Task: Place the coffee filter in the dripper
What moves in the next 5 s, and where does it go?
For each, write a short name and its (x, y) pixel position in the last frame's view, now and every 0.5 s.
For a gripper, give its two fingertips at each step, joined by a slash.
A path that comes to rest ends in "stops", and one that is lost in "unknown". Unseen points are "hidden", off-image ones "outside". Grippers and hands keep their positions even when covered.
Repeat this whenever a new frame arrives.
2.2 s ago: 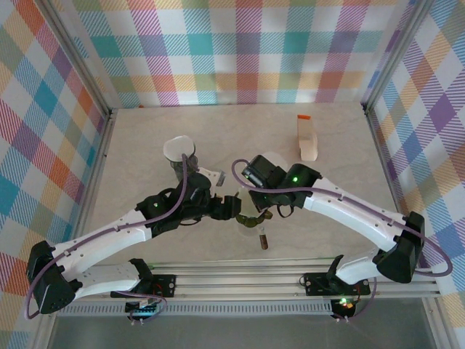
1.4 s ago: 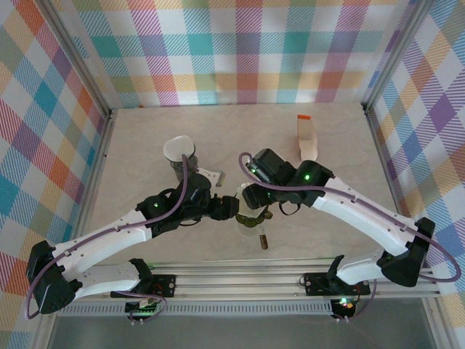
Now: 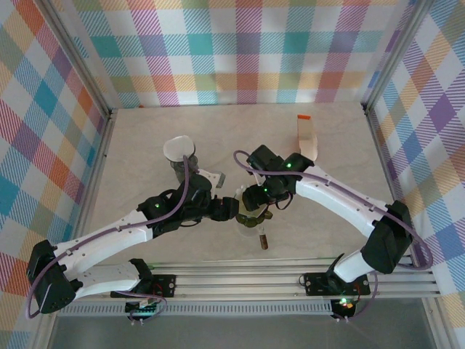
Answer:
robot's right gripper: (250, 205)/(268, 198) (251, 209)/(269, 202) (251, 210)/(269, 203) (251, 209)/(269, 203) (250, 209)/(268, 202) (250, 208)/(268, 201) (253, 202)/(272, 195) (261, 199)/(280, 192) (257, 199)/(275, 192) (255, 204)/(271, 197) (253, 205)/(271, 198)

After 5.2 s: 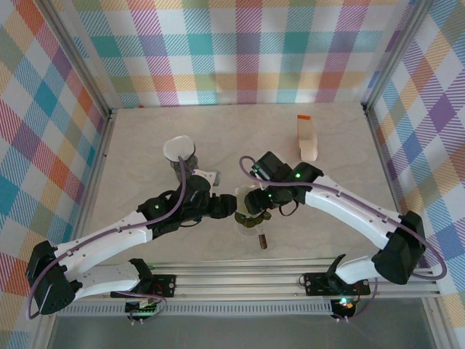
robot's right gripper: (251, 206)/(269, 199) (249, 208)/(267, 200) (249, 208)/(267, 200) (251, 203)/(269, 195) (259, 199)/(279, 191) (257, 196)/(277, 188) (259, 199)/(278, 192) (252, 199)/(272, 191) (253, 201)/(272, 193) (253, 210)/(272, 201) (246, 198)/(265, 189)

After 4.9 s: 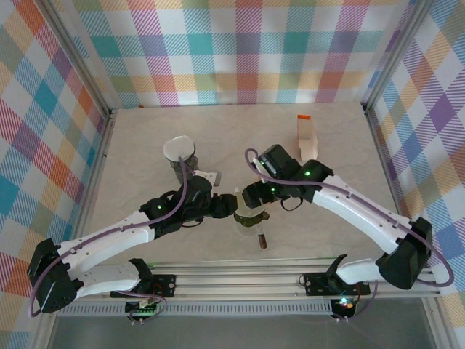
robot's right gripper: (248, 198)/(267, 190) (244, 195)/(263, 187) (246, 193)/(265, 185) (252, 195)/(272, 188) (258, 197)/(277, 191) (258, 197)/(277, 191) (258, 197)/(276, 191) (257, 196)/(276, 190) (245, 190)/(264, 184) (244, 188)/(263, 181) (257, 185)/(278, 179)

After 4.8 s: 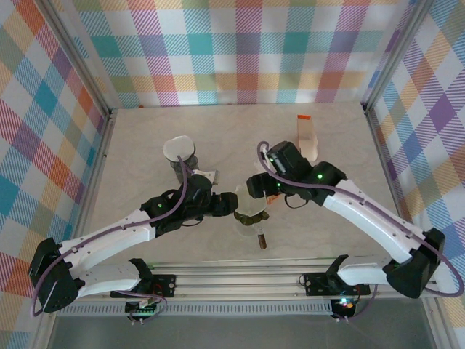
grey carafe with lined dripper: (183, 161) (183, 161) (183, 161) (183, 161) (183, 161) (183, 161) (183, 161) (195, 160) (205, 160) stops
robot's left gripper: (220, 200)/(235, 199) (219, 199)/(237, 198) (203, 184)/(224, 184) (144, 165)/(158, 155) (148, 179)/(155, 169) (157, 180)/(163, 170) (162, 180)/(167, 170) (166, 178)/(171, 169) (185, 176)/(191, 168) (169, 177)/(180, 162) (139, 153)/(160, 137)
robot's right gripper: (252, 185)/(272, 179) (259, 185)/(280, 179) (265, 183)/(287, 177) (274, 186)/(297, 181) (273, 187)/(296, 182) (277, 187)/(300, 182) (278, 188)/(301, 183) (279, 188)/(301, 184) (278, 188)/(300, 184) (277, 187)/(302, 183) (280, 181)/(308, 178)

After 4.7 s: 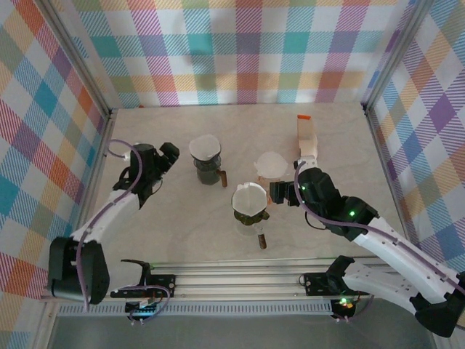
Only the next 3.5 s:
robot's left gripper: (157, 169)/(172, 150) (132, 160)/(157, 149) (136, 175)/(161, 169) (140, 175)/(164, 170) stops
robot's right gripper: (275, 183)/(303, 179) (287, 178)/(316, 176) (292, 176)/(322, 175) (295, 179)/(326, 176) (304, 172)/(334, 171) (321, 171)/(347, 174) (309, 170)/(332, 171) (309, 166)/(332, 166)

